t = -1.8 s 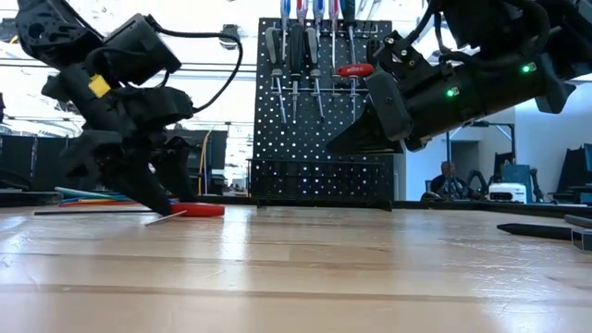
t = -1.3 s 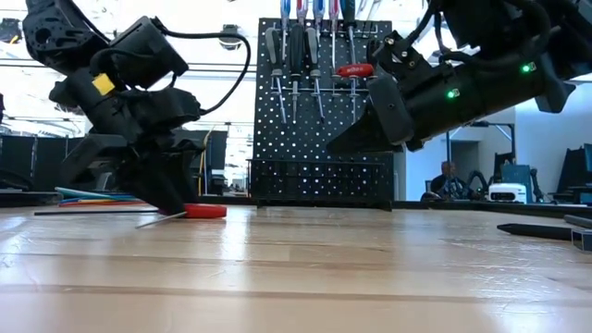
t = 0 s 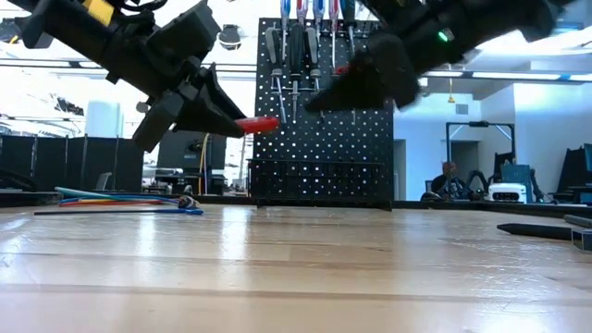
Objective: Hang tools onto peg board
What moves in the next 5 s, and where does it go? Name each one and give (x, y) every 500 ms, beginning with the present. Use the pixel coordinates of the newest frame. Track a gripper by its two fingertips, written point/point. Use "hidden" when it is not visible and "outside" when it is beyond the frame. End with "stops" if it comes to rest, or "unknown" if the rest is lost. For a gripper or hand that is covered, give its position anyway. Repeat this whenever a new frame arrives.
red T-handle hex key: (250, 133) (250, 133) (250, 136) (252, 140) (275, 124) (330, 74) (340, 31) (332, 10) (333, 10) (333, 36) (334, 51)
robot's left gripper: (245, 123)/(243, 131) (244, 123)/(243, 131) (245, 126)/(242, 134) (244, 126)/(242, 135) (231, 142)/(228, 158) (223, 152)/(221, 167) (231, 151)/(229, 166) (227, 154)/(225, 169) stops
robot's right gripper: (303, 116)/(310, 108) (276, 108)/(279, 95) (251, 149)/(253, 131) (253, 143)/(254, 137) (298, 133)/(299, 125) (371, 54)/(373, 45) (335, 9)/outside (339, 17)/(340, 8) (341, 26)/(341, 17) (337, 38)/(337, 30) (337, 49)/(336, 39)

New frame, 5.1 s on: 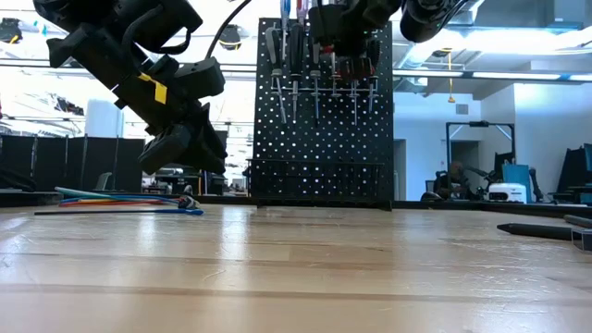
red T-handle hex key: (334, 54) (337, 53) (337, 68) (337, 80) (337, 80) (337, 80) (337, 80) (337, 80) (337, 80) hidden (337, 80)
blue loop-handle hex key: (130, 212) (130, 212) (130, 212) (130, 212) (130, 212) (130, 212) (130, 212) (130, 212) (141, 213) (185, 215) (215, 216)
robot's left gripper: (226, 156)/(223, 170) (226, 156)/(223, 170) (227, 156)/(225, 170) (222, 160)/(220, 174) (223, 159)/(221, 173) (166, 159)/(150, 162) (121, 226)/(110, 231) (142, 221)/(142, 221) (143, 214)/(143, 214) (220, 225)/(220, 225) (216, 172)/(216, 172)
robot's right gripper: (337, 53)/(336, 42) (343, 52)/(341, 34) (354, 55)/(354, 31) (348, 39)/(351, 14) outside (382, 38)/(388, 36) (271, 125)/(287, 113) (234, 216)/(252, 203) (239, 215)/(255, 200) (245, 166)/(259, 157) (257, 198)/(260, 198)

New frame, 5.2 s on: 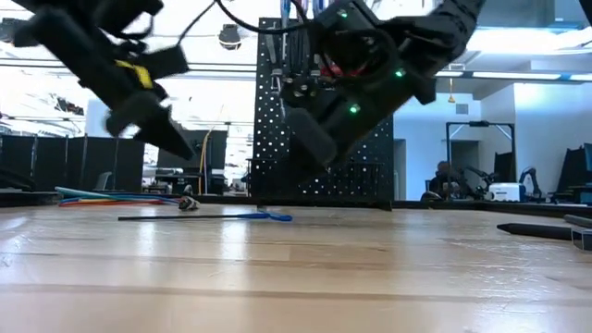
blue loop-handle hex key: (217, 216) (217, 216) (231, 197) (242, 179) (219, 207) (210, 215) (209, 215) (212, 215) (213, 216) (225, 169) (237, 129)
robot's left gripper: (191, 156)/(191, 156) (158, 157)/(158, 157) (160, 155)/(160, 155) (155, 160)/(153, 161) (176, 183)/(162, 189) (175, 186)/(162, 192) (179, 178)/(164, 180) (170, 207)/(155, 205) (164, 243)/(162, 244) (172, 227)/(172, 228) (199, 115)/(199, 115)
robot's right gripper: (267, 197)/(267, 197) (266, 202)/(267, 202) (272, 228)/(272, 228) (285, 237)/(285, 236) (283, 221)/(283, 221) (267, 228)/(268, 228) (273, 235)/(273, 235) (277, 239)/(277, 239) (277, 239)/(277, 239) (262, 155)/(263, 155) (334, 113)/(334, 114)

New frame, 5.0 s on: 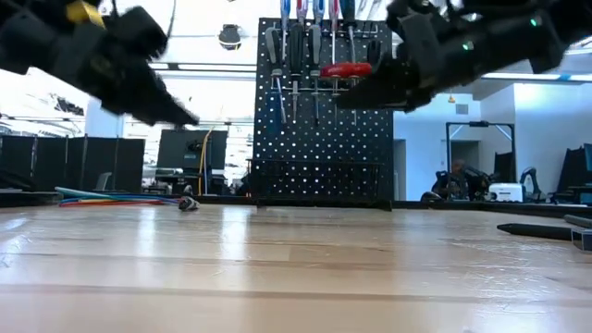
blue loop-handle hex key: (236, 125) (253, 194) (256, 219) (277, 201) (284, 193) (265, 205) (245, 218) (241, 212) (241, 208) (253, 159) (268, 94)
robot's left gripper: (197, 124)/(197, 124) (202, 54)/(202, 54) (200, 98)/(200, 98) (200, 97)/(200, 97) (213, 139)/(201, 135) (222, 208)/(206, 214) (224, 207)/(207, 213) (220, 211)/(203, 217) (212, 216)/(203, 220) (213, 217)/(213, 217) (243, 165)/(243, 165)
robot's right gripper: (333, 112)/(333, 113) (279, 130)/(281, 136) (295, 175)/(294, 177) (321, 247)/(321, 247) (329, 256)/(329, 256) (306, 216)/(306, 216) (293, 207)/(293, 207) (306, 244)/(306, 244) (308, 247)/(308, 247) (313, 218)/(313, 219) (378, 181)/(379, 181)

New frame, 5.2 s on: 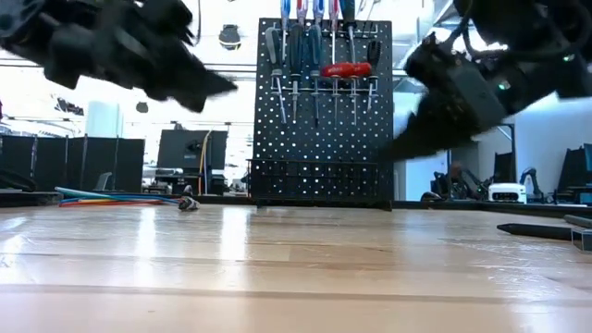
blue loop-handle hex key: (275, 64) (228, 1) (225, 0) (245, 57) (242, 81) (240, 84) (239, 84) (244, 93) (246, 96) (242, 82) (229, 33)
robot's left gripper: (237, 90)/(237, 90) (218, 25)/(218, 25) (218, 25)/(218, 25) (233, 105)/(230, 104) (230, 120)/(228, 119) (232, 117)/(230, 116) (230, 117)/(222, 112) (246, 147)/(243, 145) (246, 143)/(246, 143) (242, 120)/(242, 120) (238, 48)/(238, 48)
robot's right gripper: (367, 167)/(367, 170) (266, 19)/(265, 35) outside (259, 32)/(260, 32) (243, 78)/(243, 79) (237, 82)/(237, 83) (241, 90)/(241, 91) (241, 91)/(242, 91) (247, 96)/(249, 98) (287, 157)/(291, 158) (276, 92)/(280, 102)

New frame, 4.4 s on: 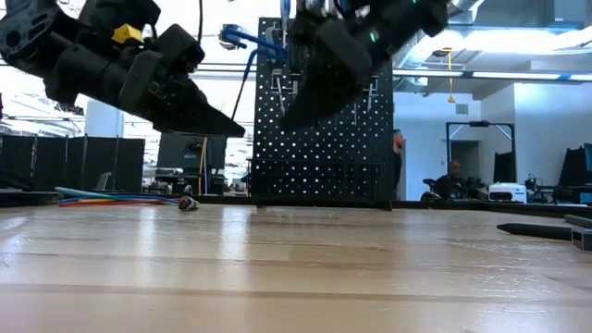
blue loop-handle hex key: (244, 92) (232, 43) (221, 1) (223, 1) (230, 7) (239, 14) hidden (369, 6) (375, 22) (372, 37) (368, 44)
robot's left gripper: (242, 133)/(242, 133) (235, 55)/(235, 55) (241, 25)/(241, 25) (241, 30)/(241, 30) (243, 38)/(242, 37) (247, 102)/(240, 95) (248, 102)/(241, 95) (247, 107)/(240, 101) stops
robot's right gripper: (279, 135)/(283, 139) (281, 102)/(285, 111) (240, 76)/(245, 86) (225, 83)/(228, 87) (228, 90)/(228, 90) (283, 72)/(283, 72) (357, 41)/(357, 41) (376, 46)/(376, 46) (393, 66)/(393, 66) (395, 75)/(395, 75) (396, 77)/(396, 77)

